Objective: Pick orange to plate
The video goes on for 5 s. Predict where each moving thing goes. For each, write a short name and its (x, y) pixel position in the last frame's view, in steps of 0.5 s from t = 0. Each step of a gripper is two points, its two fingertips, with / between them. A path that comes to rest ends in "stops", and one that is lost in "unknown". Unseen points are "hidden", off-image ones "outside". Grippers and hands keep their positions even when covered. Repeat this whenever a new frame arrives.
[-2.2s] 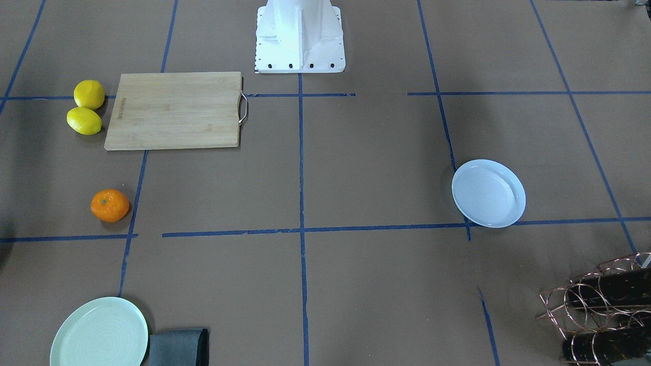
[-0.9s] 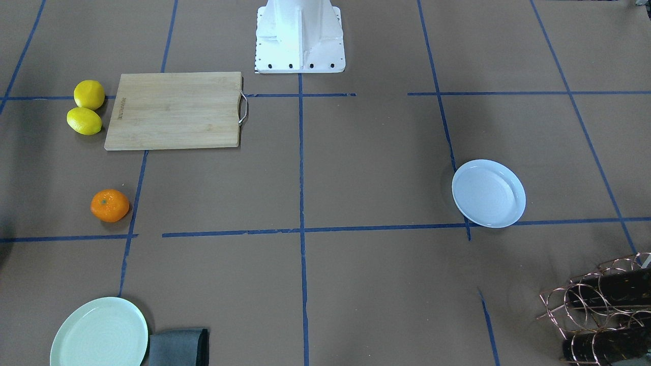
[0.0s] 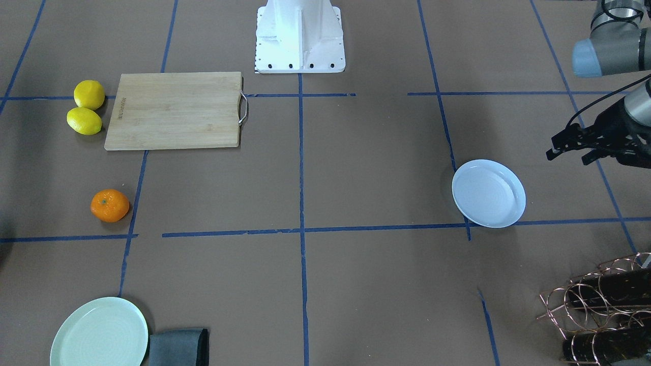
pale blue plate: (488, 193) (488, 193) (488, 193) (481, 191) (461, 183) (427, 177) (356, 172) (299, 169) stops
robot's left gripper: (583, 162)/(550, 157) (544, 173)/(512, 171) (532, 180)/(503, 179) (526, 186)/(503, 185) (512, 186)/(508, 185) (461, 177)/(460, 176) (362, 164)/(361, 164) (333, 165)/(332, 165) (332, 165)/(320, 163) (346, 161)/(315, 155) (347, 160)/(316, 154)
robot's right gripper: outside outside outside outside outside outside outside outside outside (80, 174)/(41, 180) (113, 197)/(75, 200)

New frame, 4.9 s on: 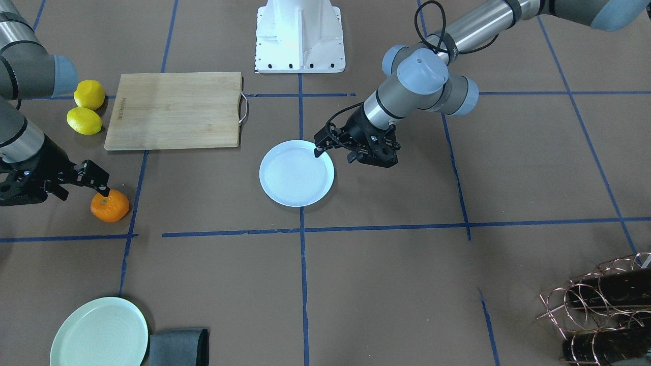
orange: (110, 205) (110, 205) (110, 205) (123, 204) (161, 202) (198, 199) (232, 192) (263, 184) (294, 175) stops
robot's left gripper: (346, 160)/(316, 154) (347, 160)/(317, 155) (347, 160)/(317, 155) (346, 158)/(316, 153) (345, 156)/(315, 152) (344, 147)/(314, 141) (359, 135)/(329, 125) (381, 131)/(352, 122) (383, 132)/(355, 122) (387, 133)/(359, 124) (413, 146)/(384, 138)
robot's right gripper: (107, 194)/(68, 197) (127, 201)/(89, 203) (130, 204)/(92, 206) (130, 206)/(93, 207) (132, 211)/(101, 210) (192, 210)/(163, 208) (283, 186)/(255, 184) (306, 178)/(279, 176) (311, 180)/(283, 178) (312, 172)/(279, 171) (231, 154)/(198, 154)

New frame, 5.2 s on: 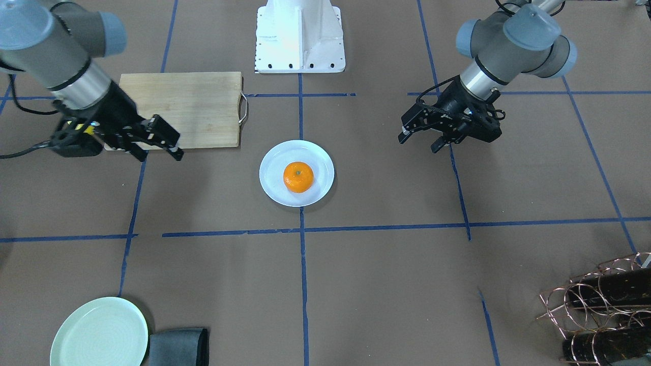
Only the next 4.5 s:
robot's left gripper: (431, 151)/(401, 142) (509, 158)/(476, 145) (615, 149)/(578, 133) (650, 146)/(612, 133) outside/(633, 123) outside outside outside stops
robot's right gripper: (179, 159)/(146, 161) (36, 180)/outside outside outside outside outside outside outside stops

